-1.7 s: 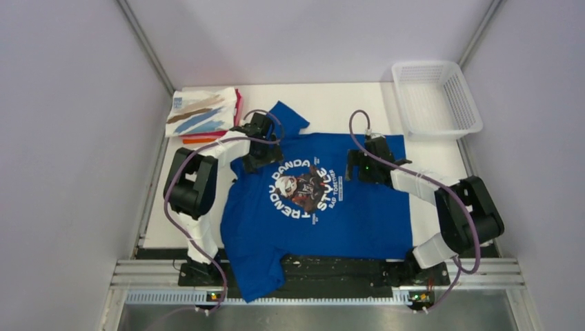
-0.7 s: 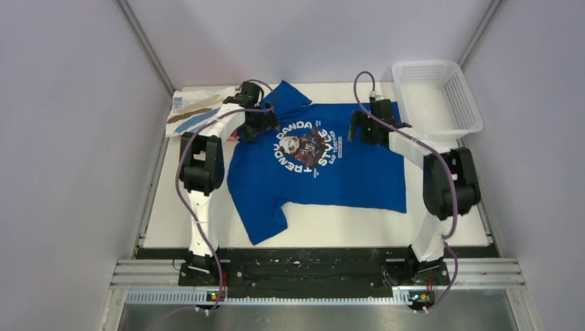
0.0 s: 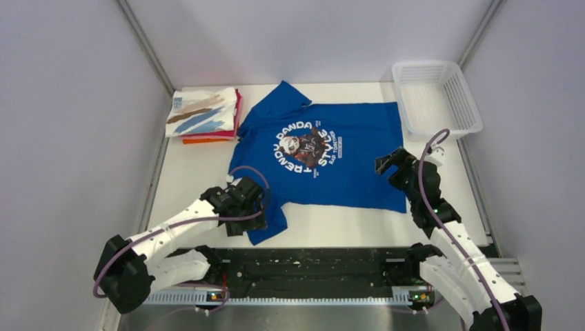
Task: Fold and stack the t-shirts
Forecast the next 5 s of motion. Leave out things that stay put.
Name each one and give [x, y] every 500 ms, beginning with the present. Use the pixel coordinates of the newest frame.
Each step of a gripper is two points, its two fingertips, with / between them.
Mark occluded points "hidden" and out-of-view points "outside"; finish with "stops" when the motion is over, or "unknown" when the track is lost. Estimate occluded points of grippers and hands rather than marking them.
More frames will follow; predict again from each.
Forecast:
blue panda-print t-shirt: [311, 159] [311, 159] [311, 159] [311, 159] [311, 160] [313, 159] [313, 152] [313, 144] [313, 142] stops
robot's left gripper: [243, 232]/[263, 227] [247, 242]/[259, 240] [256, 240]/[256, 240] [259, 232]/[259, 232] [258, 235]/[258, 235] [259, 240]/[259, 240] [278, 180]/[278, 180] [260, 150]/[260, 150] [262, 130]/[262, 130] [269, 124]/[269, 124] [253, 116]/[277, 115]
robot's right gripper: [379, 158]/[398, 171] [383, 163]/[403, 178] [385, 175]/[405, 190] [392, 201]/[404, 213] [399, 203]/[399, 203] [403, 206]/[403, 206] [400, 183]/[400, 183] [402, 162]/[402, 162] [404, 157]/[404, 157] [402, 159]/[402, 159] [394, 148]/[408, 156]

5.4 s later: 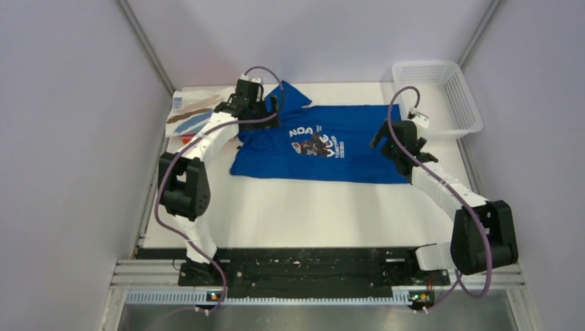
blue panda-print t-shirt: [315, 141] [315, 141] [313, 160] [310, 181] [312, 190] stops
robot's left gripper: [256, 127]/[279, 124] [263, 158]/[285, 151] [258, 183]/[279, 174] [249, 217]/[271, 207] [243, 212]/[267, 201] [249, 127]/[273, 119] [256, 118]/[276, 114] [260, 122]/[275, 119] [268, 122]/[269, 122] [267, 126]/[267, 126] [267, 121]/[267, 121]
robot's right gripper: [375, 140]/[398, 152] [340, 156]/[362, 161] [342, 176]/[363, 181] [342, 204]/[364, 209] [345, 202]/[368, 208] [359, 162]/[384, 170] [363, 171]/[388, 179] [362, 173]/[386, 181] [363, 175]/[387, 183] [377, 144]/[401, 153] [371, 142]/[392, 145]

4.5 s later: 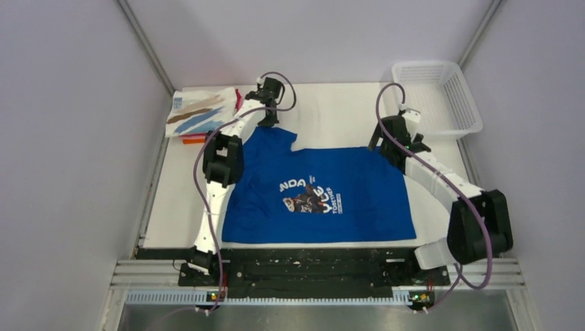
blue panda-print t-shirt: [312, 191] [312, 191] [312, 191] [312, 192] [312, 192] [312, 193] [316, 200] [316, 207] stops
robot's left gripper: [267, 126]/[267, 126] [267, 120]/[267, 120] [267, 125]/[267, 125] [267, 121]/[267, 121] [266, 120]/[266, 120] [266, 133]/[266, 133] [255, 160]/[255, 160] [244, 180]/[244, 180] [246, 207]/[246, 207] [241, 229]/[255, 224] [247, 206]/[271, 199]
robot's right gripper: [377, 145]/[401, 154] [371, 142]/[392, 145] [380, 149]/[394, 152] [392, 153]/[399, 155] [393, 154]/[393, 154] [394, 154]/[394, 154] [396, 163]/[396, 163] [401, 171]/[401, 171] [397, 180]/[397, 180] [394, 186]/[416, 198] [385, 175]/[409, 187]

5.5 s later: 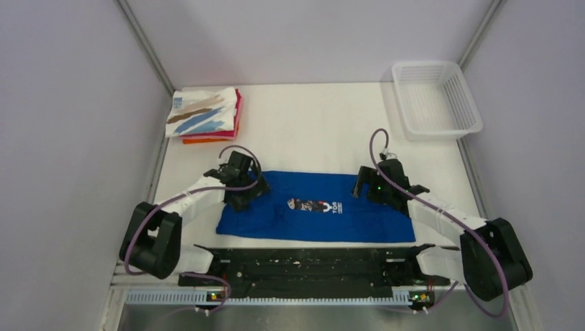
blue panda-print t-shirt: [315, 207] [324, 185] [333, 164] [333, 163] [331, 163] [313, 166] [312, 166] [312, 166] [312, 166] [312, 179] [314, 165]
robot's left gripper: [248, 206]/[268, 192] [275, 143]/[290, 128] [310, 106]/[315, 89] [306, 103]/[315, 87] [286, 69]/[305, 58] [248, 140]/[271, 132] [252, 219]/[273, 211] [266, 236]/[275, 233] [276, 234]/[276, 234] [279, 253]/[279, 253] [289, 207]/[289, 207]
robot's right gripper: [352, 190]/[374, 196] [343, 199]/[364, 202] [297, 219]/[315, 215] [297, 199]/[319, 194] [334, 210]/[358, 211] [296, 227]/[318, 222] [315, 231]/[336, 229] [325, 240]/[337, 239] [331, 238]/[332, 238] [331, 254]/[331, 254] [327, 221]/[327, 221]

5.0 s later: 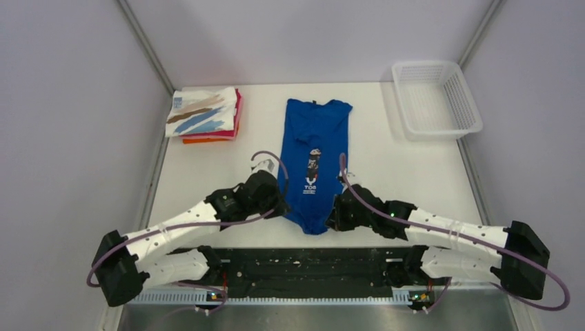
blue panda-print t-shirt: [314, 165] [314, 152] [314, 150] [314, 150] [314, 150] [314, 150] [314, 150] [314, 150] [313, 157] [307, 179] [302, 190]
robot's left gripper: [289, 208]/[289, 208] [291, 156]/[291, 156] [291, 151]/[291, 151] [288, 147]/[290, 146] [270, 150]/[291, 141] [264, 194]/[281, 187] [275, 191]/[281, 188] [283, 187]/[283, 187] [281, 191]/[281, 191] [264, 208]/[264, 208] [245, 203]/[245, 203]
robot's right gripper: [327, 222]/[327, 222] [336, 173]/[336, 173] [339, 163]/[339, 163] [336, 157]/[337, 157] [334, 143]/[354, 149] [337, 189]/[356, 193] [337, 190]/[350, 193] [337, 193]/[347, 195] [343, 198]/[343, 198] [331, 228]/[331, 228] [321, 238]/[321, 238]

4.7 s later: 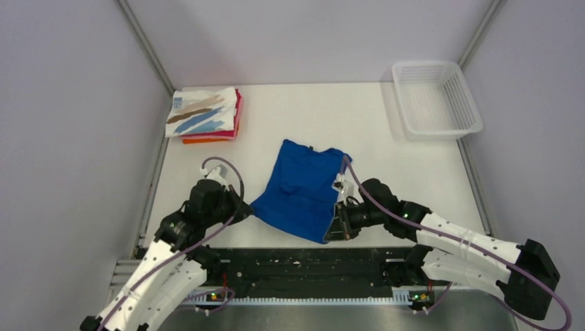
blue panda-print t-shirt: [303, 192] [301, 187] [300, 182] [299, 176] [300, 167] [299, 158] [298, 154] [298, 153] [298, 152] [300, 157] [304, 190]
robot's left gripper: [253, 209]/[253, 209] [247, 190]/[247, 190] [265, 155]/[265, 155] [278, 139]/[278, 139] [279, 135]/[279, 135] [272, 134]/[272, 134] [273, 126]/[274, 125] [259, 121]/[280, 112] [279, 125]/[298, 117] [283, 128]/[301, 119] [270, 169]/[289, 159]
robot's right gripper: [324, 239]/[324, 239] [323, 220]/[323, 220] [337, 190]/[337, 190] [340, 176]/[340, 176] [341, 161]/[341, 161] [337, 144]/[337, 144] [336, 144]/[336, 145] [331, 127]/[347, 134] [312, 136]/[326, 141] [309, 135]/[323, 141] [308, 165]/[324, 167]

